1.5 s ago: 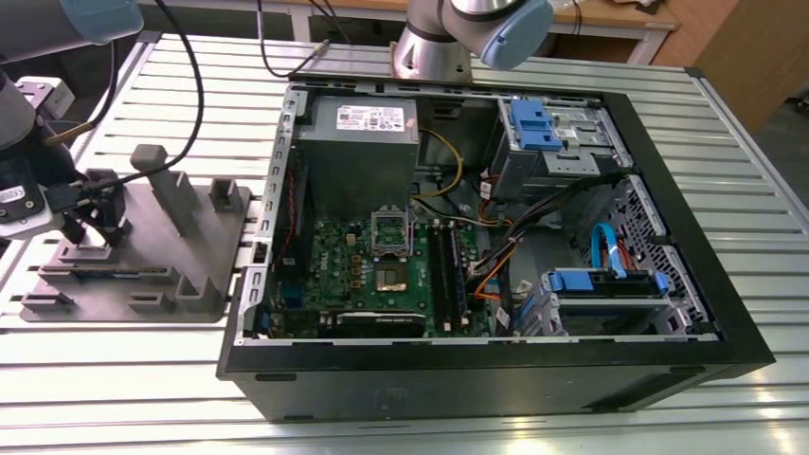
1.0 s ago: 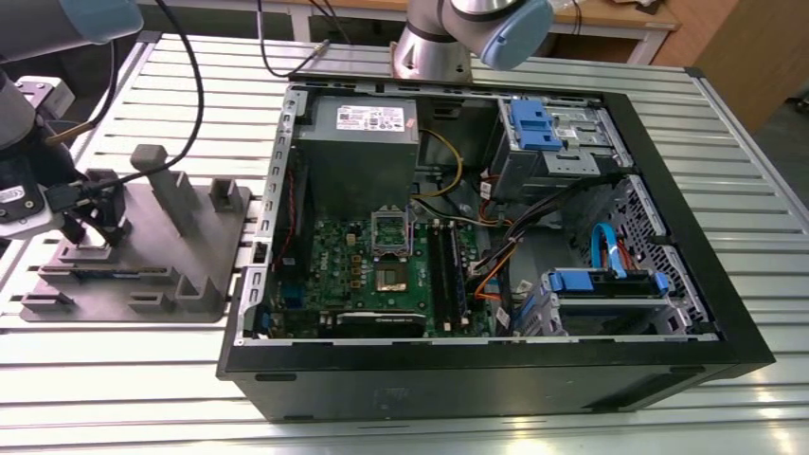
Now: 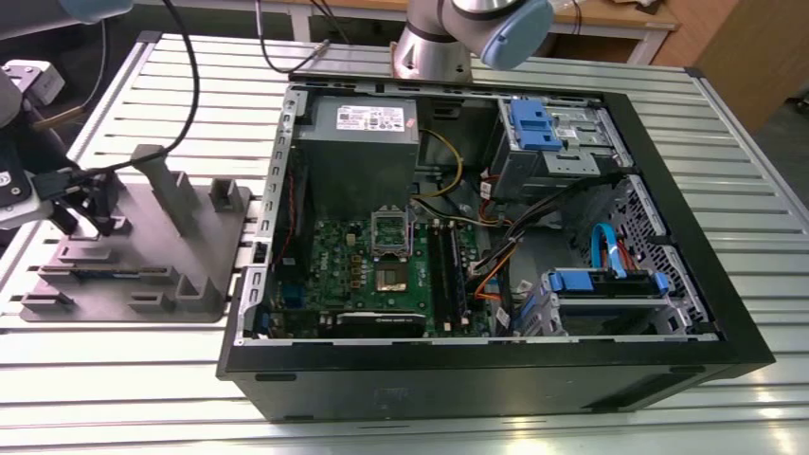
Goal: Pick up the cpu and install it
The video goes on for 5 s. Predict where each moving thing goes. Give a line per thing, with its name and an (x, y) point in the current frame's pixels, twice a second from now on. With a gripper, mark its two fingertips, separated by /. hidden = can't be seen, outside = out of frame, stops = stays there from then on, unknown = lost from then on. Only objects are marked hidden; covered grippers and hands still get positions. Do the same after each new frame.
square silver CPU: (85, 229) (80, 222) (75, 216) (72, 212) (72, 212) (71, 211) (70, 210) (68, 207) stops
gripper: (111, 245)/(80, 245) (106, 239)/(74, 239) (101, 232)/(69, 231) (99, 229)/(66, 228) (99, 228)/(66, 228) (99, 228)/(66, 228) (97, 227)/(64, 226) (95, 224)/(61, 223) stops

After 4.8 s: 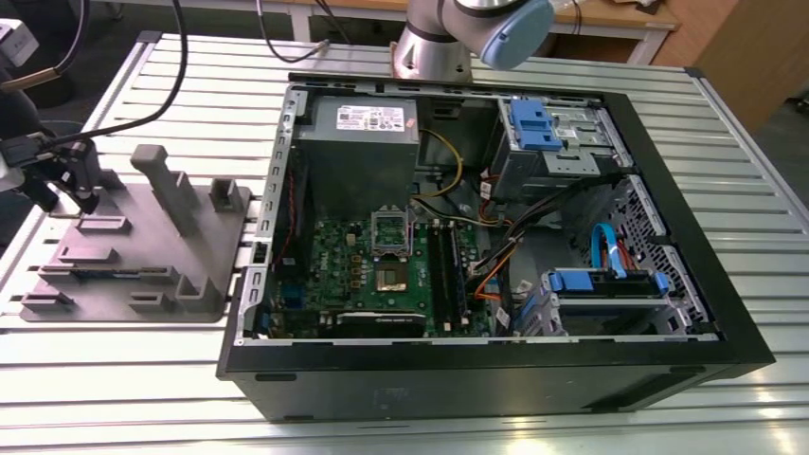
square silver CPU: (66, 206) (62, 201) (57, 197) (52, 191) (47, 186) (42, 181) (37, 176) (36, 175) stops
gripper: (94, 223)/(60, 222) (91, 219)/(57, 219) (87, 215)/(52, 214) (82, 209)/(47, 209) (77, 203)/(41, 203) (72, 198)/(36, 197) (68, 193)/(31, 193) stops

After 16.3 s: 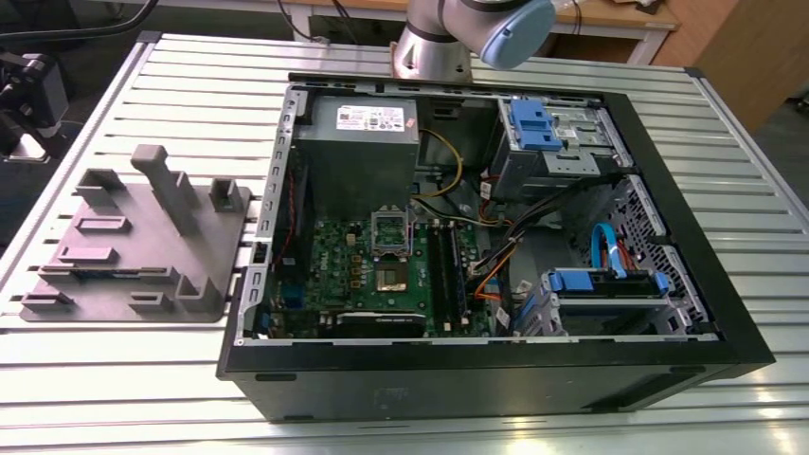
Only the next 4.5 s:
square silver CPU: (28, 149) (24, 145) (20, 140) (16, 135) (11, 130) (10, 128) (9, 126) (11, 125) (16, 125) (21, 125)
gripper: (60, 167)/(20, 166) (58, 166)/(19, 165) (53, 159)/(13, 159) (48, 154)/(8, 153) (45, 149)/(3, 148) (42, 146)/(1, 145) (41, 145)/outside (41, 145)/outside (45, 145)/(3, 144) (52, 145)/(10, 144)

